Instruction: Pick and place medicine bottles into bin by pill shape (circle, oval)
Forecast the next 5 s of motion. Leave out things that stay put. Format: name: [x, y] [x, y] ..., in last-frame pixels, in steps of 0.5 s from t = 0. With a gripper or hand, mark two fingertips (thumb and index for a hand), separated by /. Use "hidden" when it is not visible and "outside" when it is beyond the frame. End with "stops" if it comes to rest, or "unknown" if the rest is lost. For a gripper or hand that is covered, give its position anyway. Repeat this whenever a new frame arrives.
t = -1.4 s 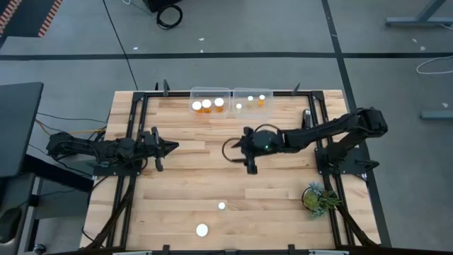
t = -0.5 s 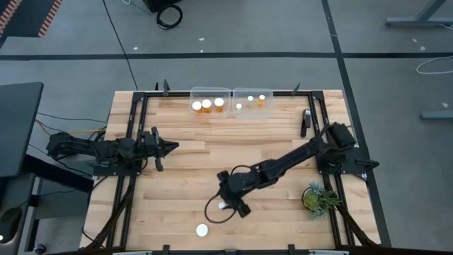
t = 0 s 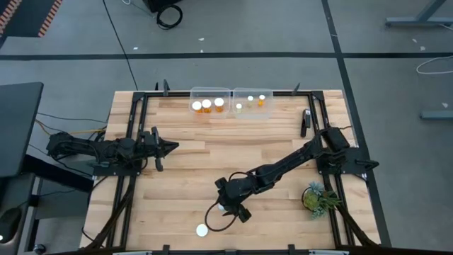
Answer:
robot's right gripper: [224, 216]/[217, 205] [224, 217]/[216, 207] [222, 214]/[217, 206] [221, 207]/[218, 201] [222, 189]/[219, 183] [224, 162]/[222, 155] [231, 133]/[231, 127] [244, 110]/[246, 104] [254, 100]/[257, 95] [257, 106]/[259, 101] [255, 107]/[258, 102]

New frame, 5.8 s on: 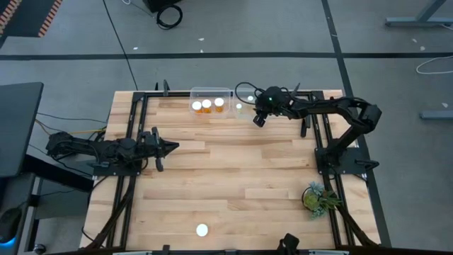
robot's right gripper: [253, 109]/[256, 104] [254, 109]/[256, 104] [257, 109]/[259, 104] [257, 110]/[259, 104] [256, 110]/[259, 104] [251, 108]/[254, 101] [239, 128]/[241, 118] [234, 146]/[234, 135] [234, 165]/[232, 154] [239, 185]/[235, 174] [245, 189]/[241, 177]

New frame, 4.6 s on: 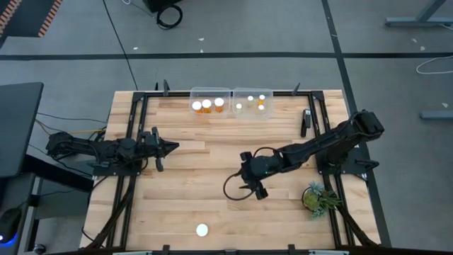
robot's left gripper: [180, 144]/[180, 145] [180, 144]/[180, 146] [179, 144]/[180, 145] [179, 144]/[179, 145] [186, 160]/[186, 163] [200, 177]/[199, 184] [208, 190]/[207, 199] [212, 202]/[213, 214] [212, 211]/[215, 222] [215, 219]/[219, 230] [192, 232]/[199, 242]
robot's right gripper: [240, 188]/[236, 177] [248, 186]/[244, 174] [260, 179]/[256, 166] [271, 174]/[268, 162] [273, 175]/[270, 163] [277, 165]/[274, 153] [277, 161]/[275, 150] [278, 165]/[276, 154] [281, 164]/[279, 152] [285, 166]/[282, 155] [285, 167]/[282, 155]

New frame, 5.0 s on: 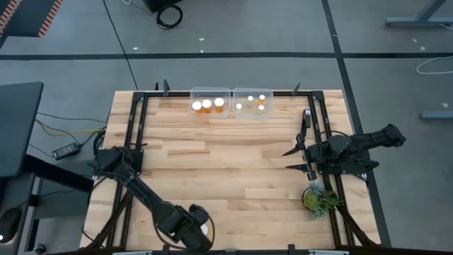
robot's left gripper: [192, 232]/[199, 242] [185, 244]/[196, 249] [189, 236]/[202, 242] [196, 228]/[209, 233] [199, 227]/[208, 232] [204, 221]/[212, 227] [214, 196]/[221, 204] [218, 169]/[224, 177] [213, 145]/[217, 154] [212, 124]/[216, 133] [213, 111]/[218, 119]
robot's right gripper: [285, 167]/[282, 155] [284, 167]/[281, 156] [283, 167]/[281, 155] [283, 167]/[281, 155] [283, 167]/[281, 155] [283, 167]/[281, 155] [283, 167]/[281, 155] [284, 166]/[281, 154] [287, 158]/[285, 146] stops

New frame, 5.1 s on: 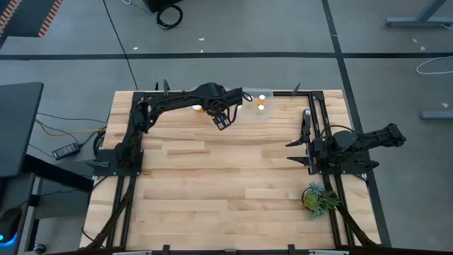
robot's left gripper: [213, 108]/[218, 117] [208, 94]/[214, 102] [208, 92]/[216, 97] [208, 92]/[216, 96] [203, 95]/[212, 99] [209, 97]/[218, 100] [209, 101]/[217, 104] [207, 104]/[215, 106] [206, 101]/[214, 104] [202, 103]/[211, 106] [204, 99]/[214, 103]

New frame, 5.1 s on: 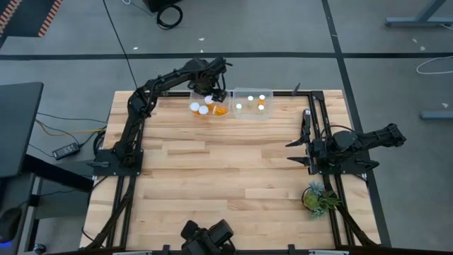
human hand: outside [216, 252]/[201, 238] [218, 253]/[207, 237] [217, 252]/[206, 235] [215, 251]/[205, 234] [215, 250]/[205, 233] [215, 249]/[206, 232] [216, 248]/[206, 230] [215, 248]/[205, 231] [214, 249]/[204, 233] [213, 250]/[203, 235]
robot's left gripper: [206, 97]/[215, 101] [218, 97]/[220, 107] [220, 97]/[220, 107] [221, 104]/[220, 112] [217, 105]/[216, 115] [218, 105]/[217, 114] [218, 105]/[218, 115] [220, 104]/[220, 114] [219, 103]/[220, 115] [217, 106]/[217, 117] [214, 108]/[214, 116]

